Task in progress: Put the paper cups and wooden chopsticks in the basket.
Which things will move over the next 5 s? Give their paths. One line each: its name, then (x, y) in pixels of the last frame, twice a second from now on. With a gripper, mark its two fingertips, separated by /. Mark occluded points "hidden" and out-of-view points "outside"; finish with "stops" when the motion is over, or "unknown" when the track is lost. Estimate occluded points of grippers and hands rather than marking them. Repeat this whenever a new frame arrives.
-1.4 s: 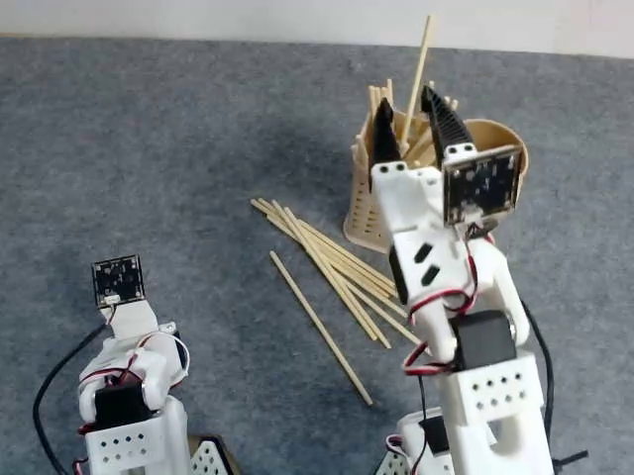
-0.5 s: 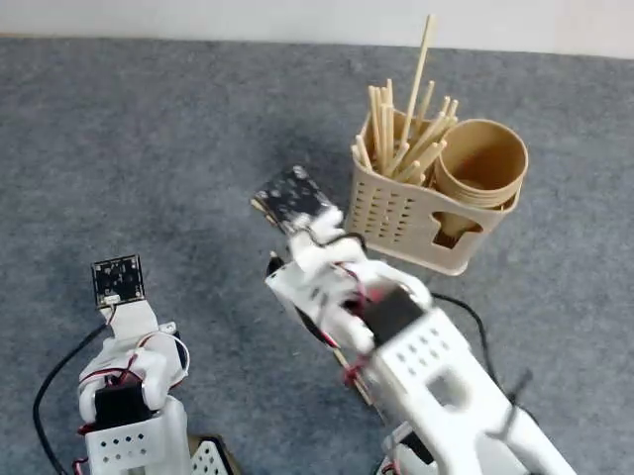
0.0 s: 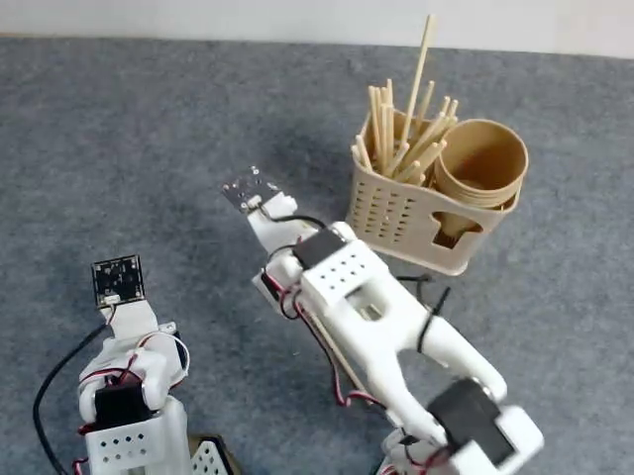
wooden chopstick: (321, 328) (322, 329) (322, 331) (323, 332) (324, 332) (329, 325) (317, 290) (323, 223) (369, 138) (413, 95) (401, 105)
right gripper: (281, 281)/(301, 267) (285, 286)/(304, 272) (288, 290)/(306, 277) (294, 295)/(307, 286) (298, 299)/(305, 294) (304, 290)/(312, 285) (307, 238)/(316, 236) (326, 185)/(336, 184) (382, 109)/(396, 111) (415, 76)/(432, 81) (393, 65)/(406, 65)

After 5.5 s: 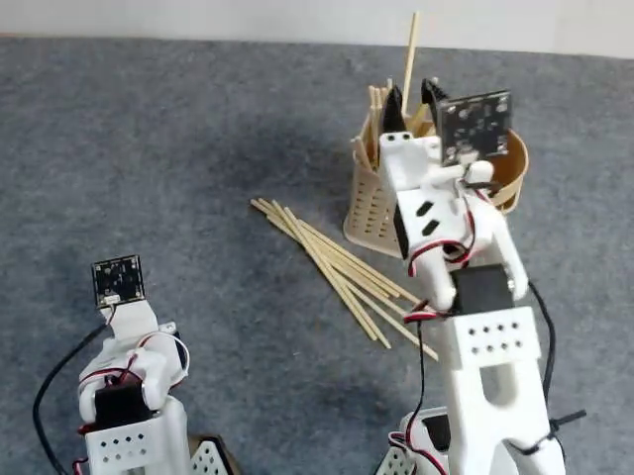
wooden chopstick: (324, 270) (324, 270) (324, 270) (324, 270) (323, 271) (322, 273) (321, 274) (316, 278) (310, 280) (309, 270) (311, 252)
right gripper: (394, 86)/(426, 80) (348, 150)/(378, 141) (301, 215)/(330, 202) (297, 255)/(325, 240) (302, 277)/(330, 261) (307, 281)/(331, 266) (312, 285)/(333, 271) (314, 288)/(327, 280) (309, 285)/(317, 280) (306, 274)/(315, 269) (308, 257)/(318, 253)

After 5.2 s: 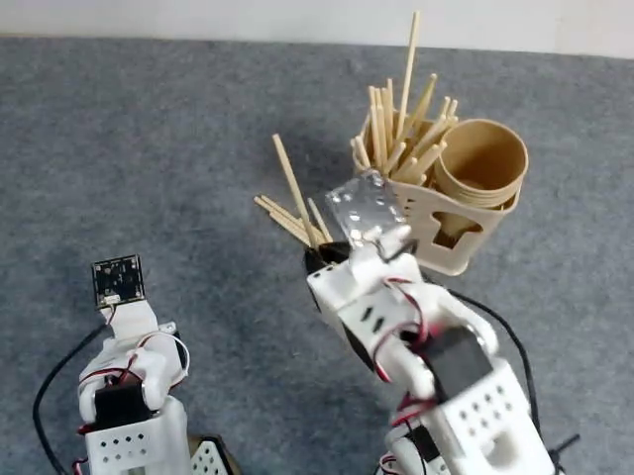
wooden chopstick: (313, 244) (363, 175) (414, 105) (413, 71) (410, 79) (378, 144) stops
right gripper: (309, 249)/(320, 245) (352, 182)/(364, 182) (394, 114)/(408, 118) (399, 77)/(413, 82) (393, 98)/(405, 102) (392, 108)/(428, 99) (382, 147)/(418, 137) (339, 220)/(372, 202) (302, 275)/(332, 255) (301, 299)/(330, 279) (310, 306)/(337, 287)

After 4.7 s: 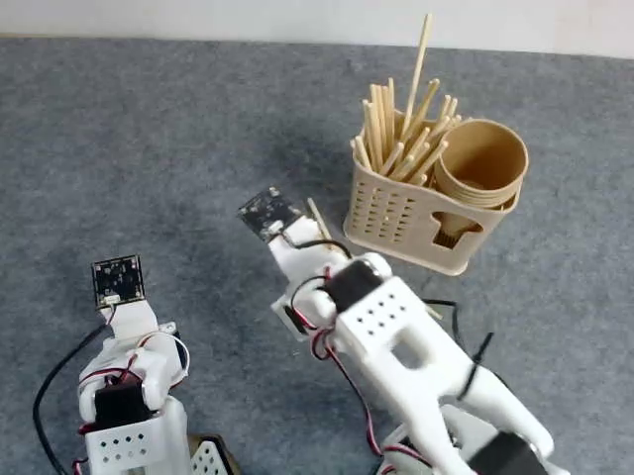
wooden chopstick: (348, 275) (343, 277) (338, 280) (334, 282) (327, 285) (327, 284) (327, 284) (326, 284) (325, 286) (324, 283) (322, 277)
right gripper: (305, 308)/(334, 287) (313, 305)/(338, 287) (321, 302)/(343, 286) (329, 299)/(348, 286) (325, 296)/(339, 286) (320, 298)/(339, 285) (316, 298)/(338, 283) (314, 290)/(336, 275) (317, 287)/(331, 278) (318, 282)/(327, 277) (315, 272)/(325, 267)

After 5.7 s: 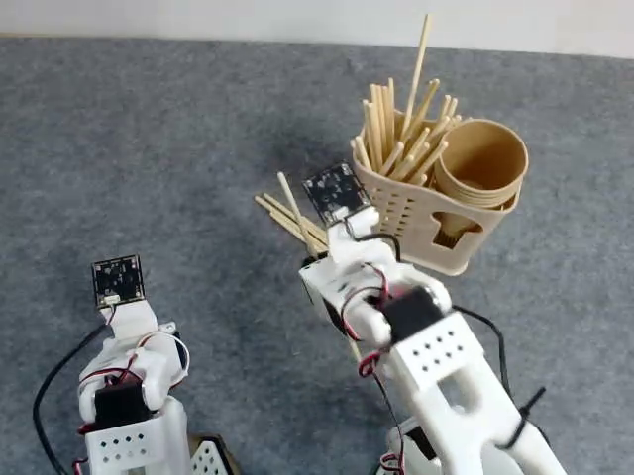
wooden chopstick: (320, 268) (324, 245) (361, 176) (444, 107) (448, 83) (442, 93) (412, 82) stops
right gripper: (311, 258)/(321, 254) (315, 239)/(327, 237) (354, 167)/(369, 171) (429, 104)/(445, 113) (435, 80)/(449, 86) (431, 96)/(463, 93) (411, 112)/(417, 112) (388, 160)/(395, 159) (322, 244)/(329, 239) (313, 285)/(321, 280) (322, 297)/(337, 286)

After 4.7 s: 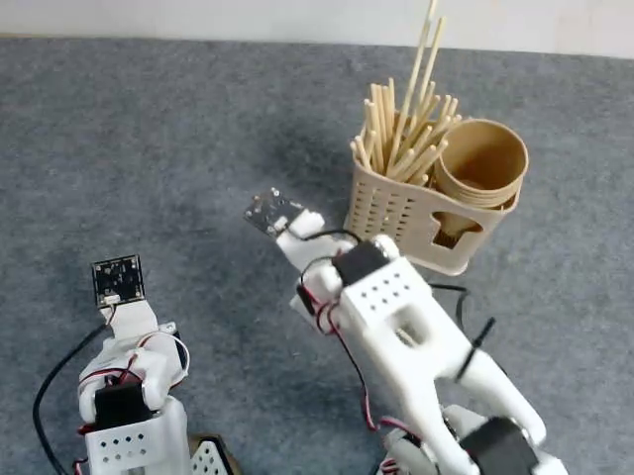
wooden chopstick: hidden (322, 247) (322, 247) (322, 247) (322, 247) (312, 258) (295, 276) (290, 280) (286, 286) stops
wooden chopstick: hidden hidden hidden (332, 244) (332, 244) (319, 257) (302, 272) hidden hidden (294, 285) (294, 284)
wooden chopstick: hidden (339, 265) (339, 265) (339, 265) (339, 265) (328, 275) (310, 295) (305, 301) stops
wooden chopstick: (374, 310) (374, 310) hidden hidden (374, 310) (373, 310) hidden (347, 327) stops
right gripper: (317, 297)/(325, 291) (326, 297)/(345, 283) (334, 293)/(359, 275) (341, 289)/(370, 269) (346, 286)/(374, 267) (337, 295)/(351, 284) (316, 309)/(330, 297) (312, 313)/(327, 300) (313, 317)/(328, 304) (316, 318)/(331, 306) (318, 318)/(335, 305)

